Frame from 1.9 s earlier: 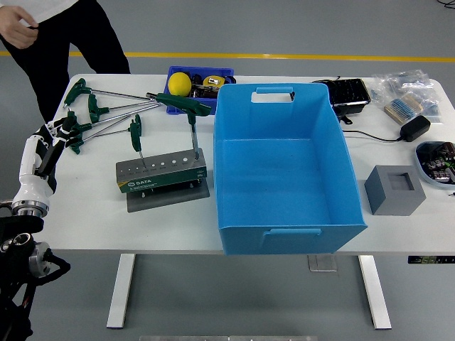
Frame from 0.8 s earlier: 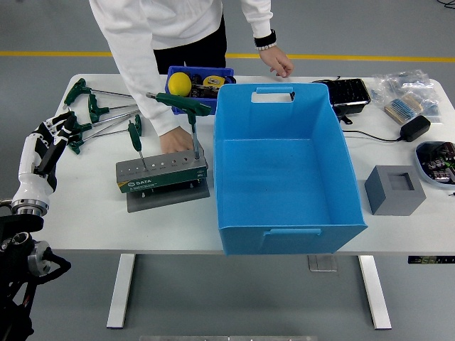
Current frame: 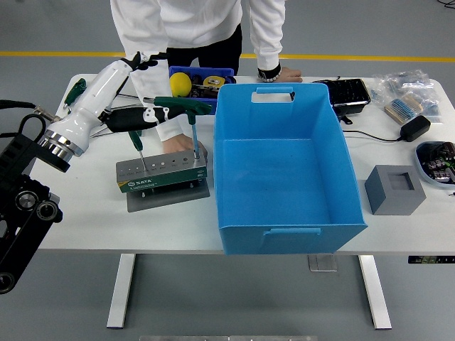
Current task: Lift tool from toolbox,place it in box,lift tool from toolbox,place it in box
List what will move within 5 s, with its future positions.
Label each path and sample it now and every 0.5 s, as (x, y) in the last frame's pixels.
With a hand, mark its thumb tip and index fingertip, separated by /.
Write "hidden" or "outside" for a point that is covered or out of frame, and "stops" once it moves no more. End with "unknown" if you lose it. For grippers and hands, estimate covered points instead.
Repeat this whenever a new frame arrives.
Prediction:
large green T-handle hex key: (186, 121) (186, 121) (186, 121) (186, 121) (186, 121) (186, 121) (187, 120) (190, 117) (195, 107) (200, 90) (236, 70)
small green T-handle hex key: (138, 146) (138, 146) (138, 146) (138, 146) (138, 146) (138, 146) (138, 146) (140, 146) (147, 145) (145, 142) (144, 142)
white and black robot hand: (184, 110)/(167, 55) (212, 137)/(200, 75) (214, 133)/(198, 76) (217, 136)/(198, 97) (214, 132)/(191, 98) (210, 128)/(183, 100) (209, 125)/(178, 101) (208, 118)/(178, 94) (213, 102)/(187, 80) (218, 82)/(190, 55) (250, 69)/(226, 32)
human hand on the left: (207, 161)/(192, 161) (208, 163)/(193, 161) (208, 160)/(193, 161) (208, 160)/(193, 161) (208, 160)/(193, 161) (208, 160)/(193, 161) (208, 160)/(194, 161) (209, 161)/(195, 161) (209, 156)/(196, 162) (208, 153)/(196, 161) (190, 153)/(174, 158)

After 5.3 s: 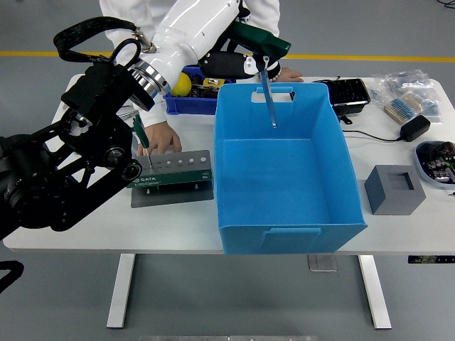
large green T-handle hex key: (258, 58) (301, 152) (306, 172) (290, 167) (262, 171) stops
white and black robot hand: (269, 62)/(247, 18) (315, 153)/(300, 117) (318, 170)/(310, 138) (316, 147)/(312, 110) (299, 119)/(293, 73) (219, 73)/(198, 42) (190, 119)/(177, 87) (185, 166)/(180, 130) (172, 171)/(164, 139) (169, 173)/(154, 149) (169, 176)/(149, 155)

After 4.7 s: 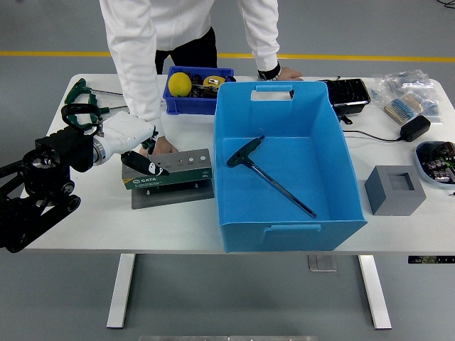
small green T-handle hex key: (141, 146) (141, 146) (140, 147) (138, 142) (138, 136) (140, 128) (146, 115) (171, 87) (238, 146) (280, 197) (299, 214)
white and black robot hand: (169, 174)/(151, 153) (168, 177)/(149, 156) (169, 175)/(142, 156) (165, 166)/(139, 147) (159, 152)/(137, 135) (165, 137)/(137, 123) (175, 120)/(143, 106) (203, 91)/(165, 75) (270, 145)/(233, 131) (297, 181)/(277, 160) (284, 158)/(275, 132)
human hand on the left: (178, 152)/(164, 160) (178, 152)/(164, 160) (178, 153)/(163, 160) (165, 138)/(147, 150) (96, 36)/(83, 40) outside outside outside outside outside outside
human hand on the right: (279, 82)/(296, 82) (279, 82)/(296, 82) (279, 82)/(296, 82) (279, 82)/(296, 82) (279, 81)/(297, 81) (214, 52)/(226, 54) (121, 14)/(130, 18) (26, 28)/(35, 34) outside outside outside

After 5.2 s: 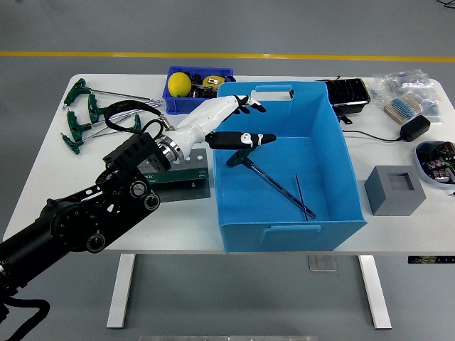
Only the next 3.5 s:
white and black robot hand: (276, 137)/(265, 111) (183, 101)/(172, 90) (102, 114)/(104, 117) (79, 121)/(94, 130) (83, 117)/(108, 128) (73, 107)/(99, 117) (78, 102)/(105, 111) (76, 100)/(104, 110)

